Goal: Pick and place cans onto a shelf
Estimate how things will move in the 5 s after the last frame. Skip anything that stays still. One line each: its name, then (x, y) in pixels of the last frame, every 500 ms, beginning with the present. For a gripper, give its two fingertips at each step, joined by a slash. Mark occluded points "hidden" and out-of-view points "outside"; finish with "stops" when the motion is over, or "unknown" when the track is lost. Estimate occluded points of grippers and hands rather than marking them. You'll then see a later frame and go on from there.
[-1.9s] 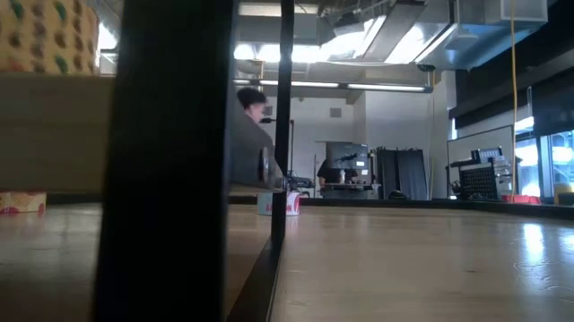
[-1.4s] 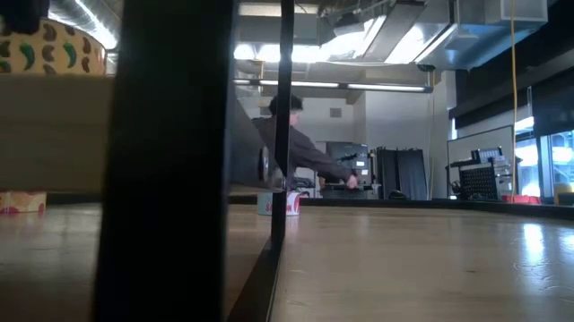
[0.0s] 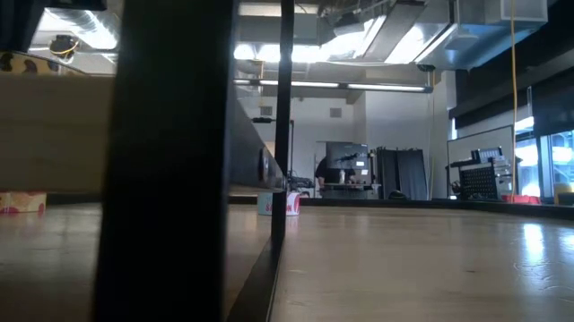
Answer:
blue salmon can: (278, 203) (278, 203) (278, 203) (278, 203) (278, 203) (278, 203) (278, 203) (272, 203) (270, 193) (268, 165) (259, 75)
right gripper: outside outside outside (329, 43)/(335, 43) (316, 125)/(323, 125) (298, 177)/(292, 176) (287, 190)/(277, 189) (280, 194)/(272, 193) (280, 185)/(273, 183) (279, 155)/(271, 154) (266, 60)/(259, 58)

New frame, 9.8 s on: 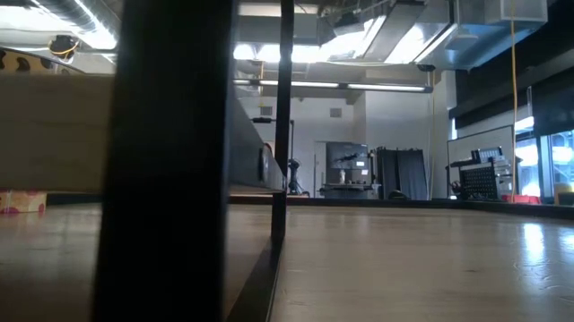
blue salmon can: hidden hidden hidden hidden hidden (416, 21) (446, 69) (421, 54) (332, 38) (225, 28) (250, 81)
right gripper: outside outside outside outside outside outside (456, 42)/(448, 39) (441, 13)/(434, 13) outside outside outside

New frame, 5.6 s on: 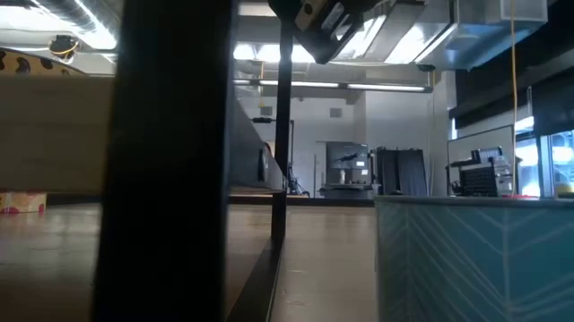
blue salmon can: (489, 273) (489, 273) (489, 273) (489, 273) (489, 273) (480, 273) (465, 267) (482, 233) (511, 205) (534, 193) (538, 154)
right gripper: outside outside (440, 91)/(426, 89) (460, 131)/(445, 128) (470, 192)/(449, 187) (458, 231)/(435, 224) (436, 235)/(418, 228) (445, 200)/(427, 195) (474, 177)/(457, 173) (503, 173)/(488, 169) (506, 143)/(493, 140)

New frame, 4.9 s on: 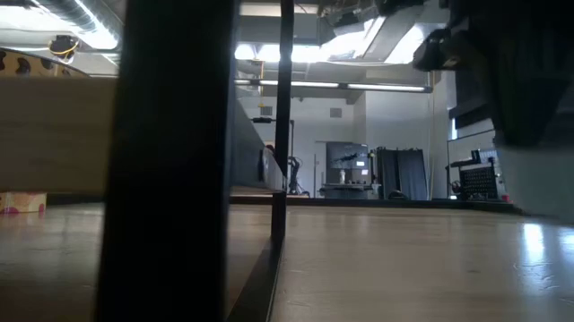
blue salmon can: (552, 183) (427, 58) (277, 10) (237, 29) (225, 57) (238, 90) (353, 149) (468, 208) (561, 255) stops
yellow beans can: (27, 83) (27, 83) (27, 83) (28, 84) (31, 86) (39, 88) (67, 87) (94, 86) (117, 86) (110, 90) (100, 94)
wooden shelf with black frame: (143, 152) (143, 152) (143, 152) (145, 153) (148, 154) (160, 155) (207, 151) (254, 146) (291, 143) (289, 148) (286, 154)
pink patterned can: hidden hidden hidden hidden hidden hidden hidden hidden (63, 38) (52, 45) (38, 52)
right gripper: (526, 170)/(513, 166) (466, 89)/(453, 86) outside outside outside (234, 44)/(225, 43) (351, 60)/(338, 59) (467, 76)/(452, 74) (554, 84)/(536, 80) (540, 57)/(522, 54) (534, 33)/(516, 30)

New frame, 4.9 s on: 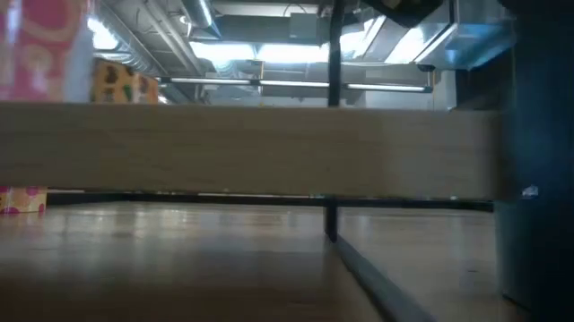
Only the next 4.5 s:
blue salmon can: (561, 255) (561, 255) (561, 255) (561, 255) (561, 255) (561, 255) (557, 255) (541, 234) (536, 175) (536, 80)
yellow beans can: (103, 94) (90, 97) stops
pink patterned can: (40, 52) (29, 54) stops
right gripper: (534, 36)/(516, 32) (536, 22)/(516, 20) (558, 59)/(535, 56) (566, 144)/(537, 139) (562, 190)/(530, 183) (553, 222)/(523, 215) (541, 239)/(518, 232) (519, 220)/(505, 215) (513, 152)/(500, 147) (513, 54)/(500, 50)

